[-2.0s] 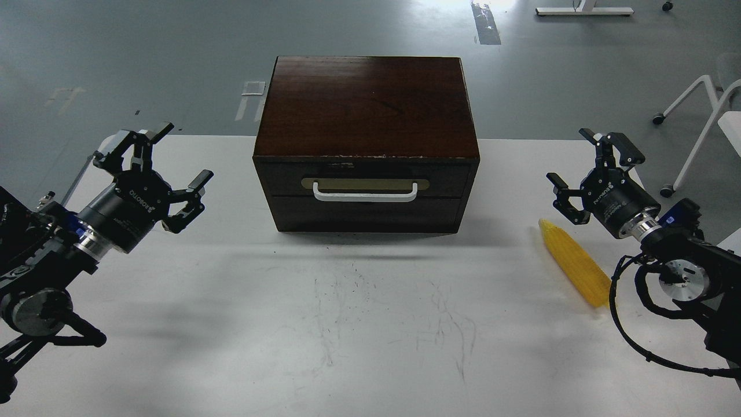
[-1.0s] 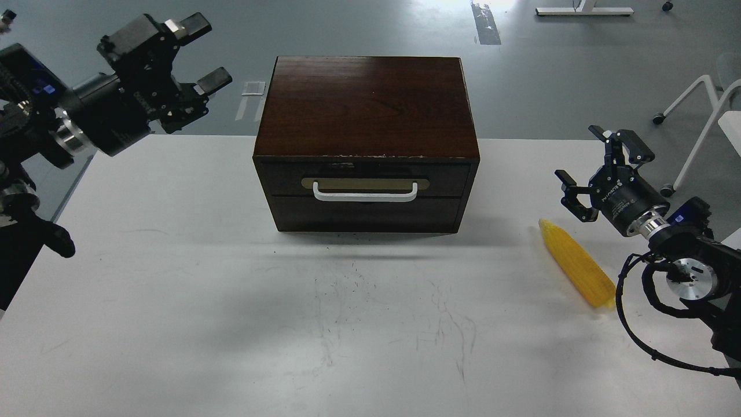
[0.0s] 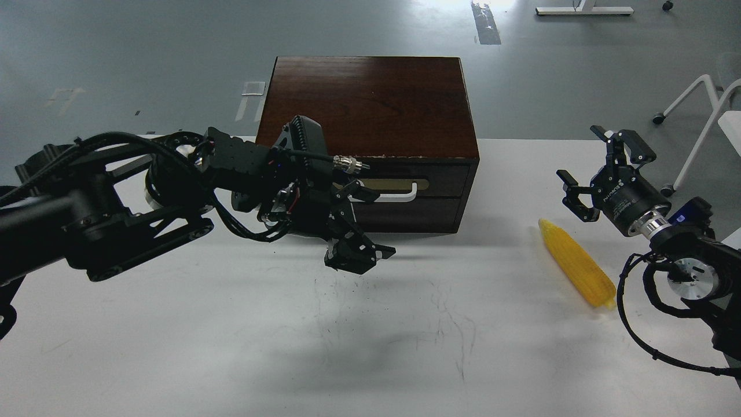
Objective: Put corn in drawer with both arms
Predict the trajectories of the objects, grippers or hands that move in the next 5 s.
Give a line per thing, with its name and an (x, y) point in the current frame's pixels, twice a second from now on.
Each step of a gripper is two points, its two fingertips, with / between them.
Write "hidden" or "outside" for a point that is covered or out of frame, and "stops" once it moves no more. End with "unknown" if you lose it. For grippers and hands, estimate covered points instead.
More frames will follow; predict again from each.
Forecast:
wooden drawer with white handle: (365, 177) (365, 177) (365, 177) (365, 177) (365, 182) (364, 193) (364, 204) stops
robot's left gripper: (393, 250)/(379, 199) (387, 242)/(373, 194) (376, 235)/(360, 189) (379, 239)/(363, 193) (383, 251)/(369, 205) (391, 276)/(381, 225) (376, 297)/(370, 243) (372, 285)/(366, 231) (371, 263)/(365, 206) (364, 151)/(338, 125) (220, 30)/(241, 87)
robot's right gripper: (595, 129)/(562, 169) (596, 130)/(563, 170) (596, 131)/(564, 171) (596, 132)/(564, 172) (598, 132)/(566, 172) (601, 132)/(568, 172) (602, 131)/(569, 171) (602, 131)/(569, 171) (602, 131)/(569, 171) (606, 132)/(573, 173) (621, 130)/(588, 171)

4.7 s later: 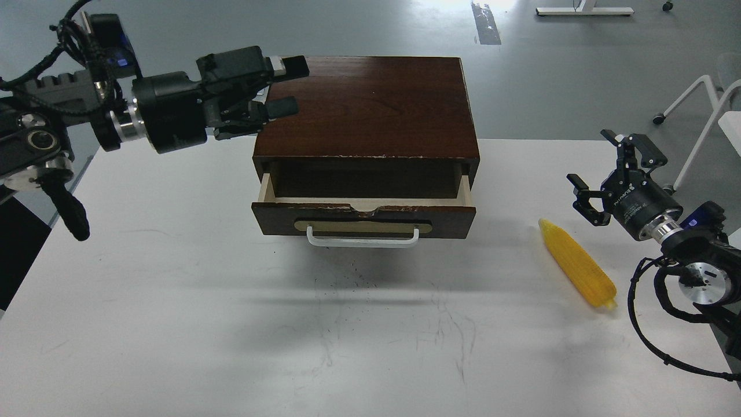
yellow corn cob: (579, 264) (579, 264) (579, 264) (579, 264) (577, 265) (567, 206) (494, 122) (390, 133) (347, 179) stops
robot's left gripper: (321, 73)/(308, 101) (177, 53)/(208, 106) (159, 66)/(194, 116) (159, 65)/(194, 116) (161, 64)/(196, 115) (165, 65)/(200, 115) (164, 61)/(200, 112) (158, 59)/(194, 110) (155, 58)/(191, 110) stops
robot's right gripper: (605, 133)/(572, 173) (617, 128)/(596, 172) (571, 208)/(602, 216) (568, 255)/(602, 247) (566, 266)/(576, 263) (567, 249)/(568, 249) (497, 100)/(498, 99) (373, 140)/(374, 139) (350, 190)/(352, 182) (349, 198)/(355, 175) (350, 202)/(358, 168)

